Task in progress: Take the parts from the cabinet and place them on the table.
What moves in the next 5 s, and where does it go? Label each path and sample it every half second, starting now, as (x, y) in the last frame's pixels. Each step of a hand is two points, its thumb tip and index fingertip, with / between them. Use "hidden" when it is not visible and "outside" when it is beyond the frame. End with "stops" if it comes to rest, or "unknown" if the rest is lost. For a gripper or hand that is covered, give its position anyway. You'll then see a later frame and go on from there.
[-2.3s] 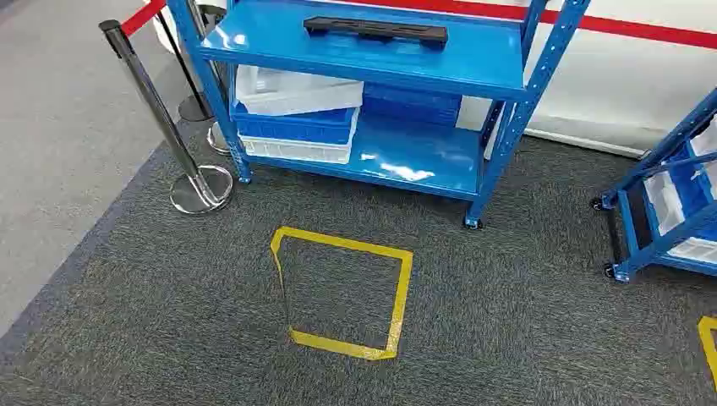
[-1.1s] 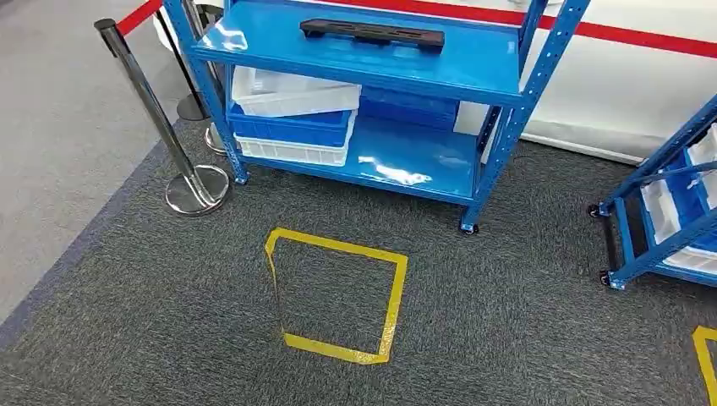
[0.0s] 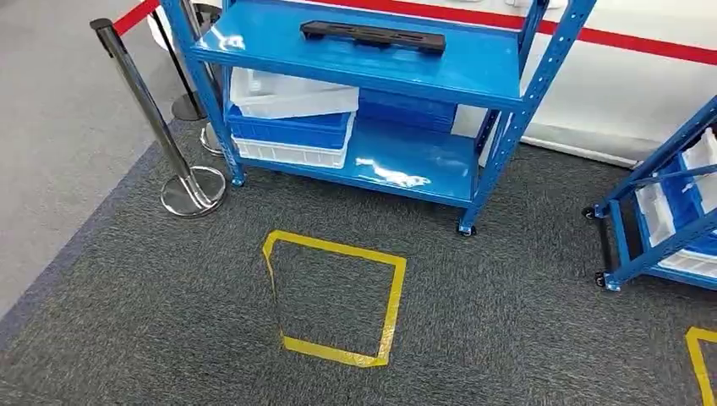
black license plate holder: (373, 37) (378, 40) (378, 39) (378, 40) (385, 45) (389, 50) (383, 56) (395, 62) (379, 64) stops
right robot hand: outside outside outside outside outside outside (469, 404)/(477, 394) outside (467, 398)/(472, 375) stops

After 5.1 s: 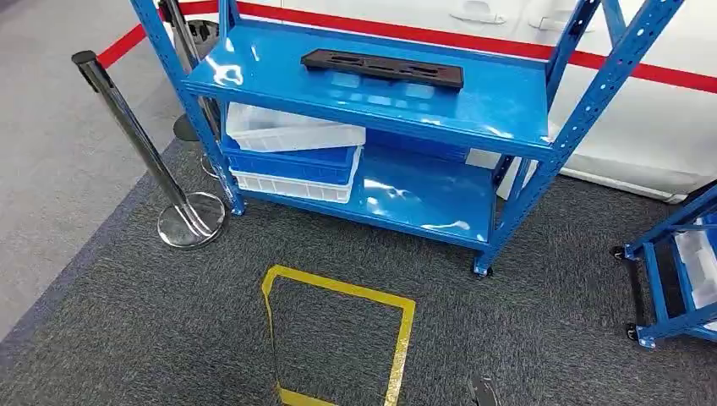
black license plate holder: (382, 68) (376, 67) (378, 66) (378, 66) (379, 65) (374, 63) (378, 64) (372, 61) (369, 62) (367, 63) (374, 64)
left robot hand: outside outside (186, 404)/(176, 391) (188, 404)/(178, 380) (190, 404)/(179, 375) (199, 403)/(184, 371) (200, 390)/(188, 359) (209, 385)/(201, 354) stops
right robot hand: (470, 399)/(476, 377) (479, 399)/(485, 376) (501, 404)/(516, 379) (501, 351)/(522, 321) (486, 279)/(494, 243) (474, 196)/(473, 166) (415, 139)/(406, 108) (320, 159)/(297, 133) (288, 172)/(256, 145) (273, 181)/(235, 148) (272, 183)/(232, 144)

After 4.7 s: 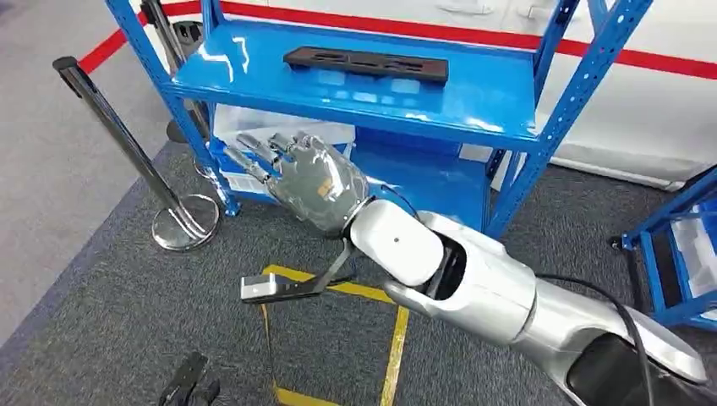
black license plate holder: (366, 64) (379, 64) (366, 64) (374, 65) (373, 71) (370, 86) (367, 103) (361, 117) (354, 131) (352, 141) (352, 148)
left robot hand: (215, 385)/(205, 357) (210, 377)/(203, 357) (203, 393)/(205, 361) (199, 395)/(203, 362) (200, 395)/(206, 363) (203, 396)/(209, 366) stops
right robot hand: (267, 184)/(226, 149) (276, 182)/(236, 140) (283, 174)/(250, 133) (284, 181)/(248, 144) (285, 186)/(251, 149) (281, 191)/(249, 154) (286, 195)/(255, 158) (301, 194)/(276, 160) (316, 193)/(297, 162) (314, 200)/(298, 171) (302, 212)/(286, 185)

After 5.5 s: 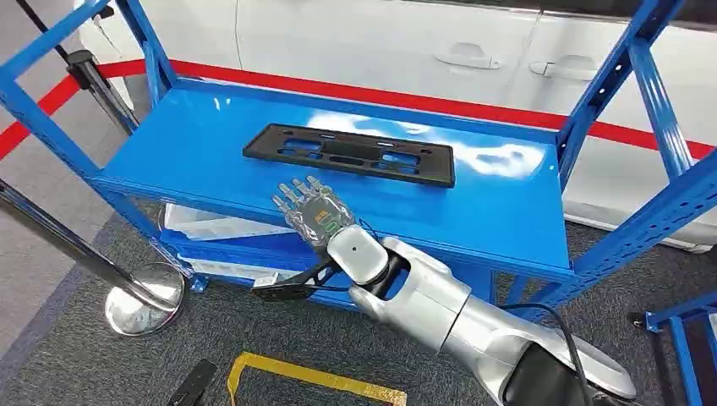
black license plate holder: (352, 155) (344, 163) (351, 174) (350, 194) (348, 213) (357, 219) (369, 216) (384, 207) (354, 181) (304, 142) (287, 120)
left robot hand: (207, 395)/(214, 365) (212, 398)/(219, 366) (210, 398)/(217, 368) (212, 400)/(218, 372) (211, 402)/(217, 372) (211, 403)/(215, 375) (214, 404)/(220, 378) (218, 399)/(221, 374) (223, 385)/(219, 369) (225, 389)/(218, 366) (221, 395)/(219, 366)
right robot hand: (290, 223)/(274, 199) (290, 211)/(273, 182) (293, 212)/(278, 187) (304, 212)/(292, 190) (310, 218)/(298, 193) (347, 227)/(346, 205) (377, 228)/(374, 208) (394, 222)/(393, 204) (373, 200)/(363, 181) (347, 175)/(331, 151) (345, 160)/(329, 133)

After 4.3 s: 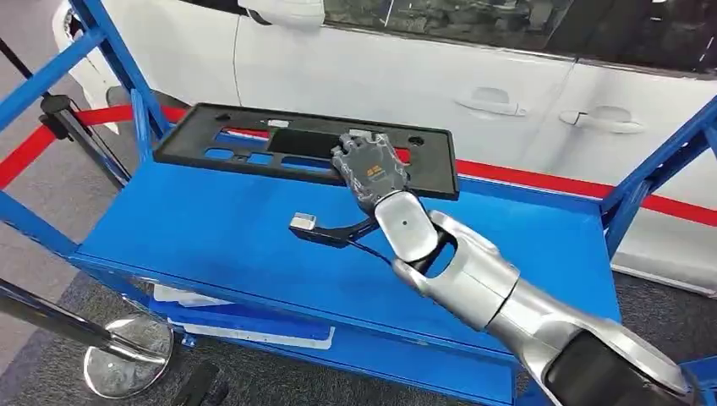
black license plate holder: (313, 148) (290, 133) (281, 99) (279, 86) (274, 77) (270, 65) (268, 58) (272, 54) (282, 49) (292, 44) (303, 39)
left robot hand: (224, 387)/(216, 367) (226, 391)/(221, 366) (214, 402)/(216, 366) (213, 402)/(218, 370) (214, 400)/(220, 371) (216, 400)/(221, 372) stops
right robot hand: (351, 179)/(335, 156) (341, 167)/(324, 144) (352, 149)/(337, 117) (364, 151)/(350, 113) (370, 157)/(360, 113) (371, 162)/(365, 108) (372, 161)/(366, 104) (374, 160)/(369, 102) (379, 160)/(376, 100) (385, 160)/(384, 99) (391, 160)/(392, 98)

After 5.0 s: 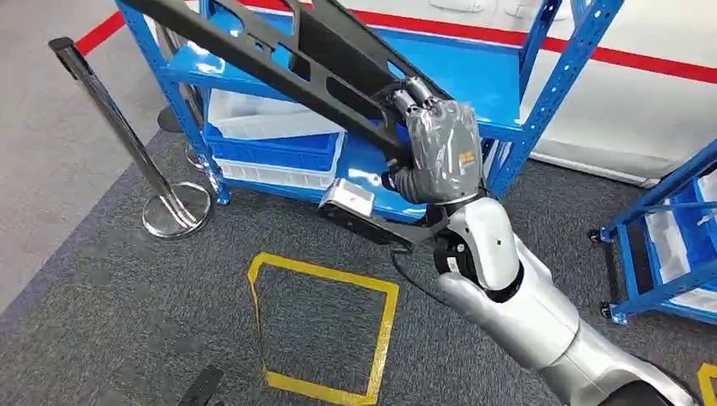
black license plate holder: (303, 39) (300, 45) (298, 50) (302, 41) (287, 26) (283, 18) (273, 11) (318, 6) (350, 14) (375, 24) (387, 26)
left robot hand: (220, 403)/(222, 371) (216, 403)/(219, 373) (211, 403)/(216, 374) (215, 402)/(219, 374) (214, 402)/(214, 371) (210, 403)/(213, 376) (212, 400)/(208, 368) (199, 404)/(199, 379) (203, 398)/(199, 369) (206, 403)/(202, 375) (207, 403)/(203, 374)
right robot hand: (391, 160)/(392, 98) (395, 161)/(395, 100) (399, 161)/(398, 103) (403, 153)/(402, 94) (402, 144)/(397, 81) (401, 139)/(396, 73) (401, 132)/(394, 68) (412, 130)/(414, 63) (436, 139)/(443, 72) (454, 147)/(464, 84) (458, 151)/(469, 90)
person's hand: outside outside outside outside outside outside (36, 176)/(44, 174) (98, 150)/(106, 149) (159, 120)/(166, 118) (214, 105)/(220, 105) (256, 95)/(262, 94)

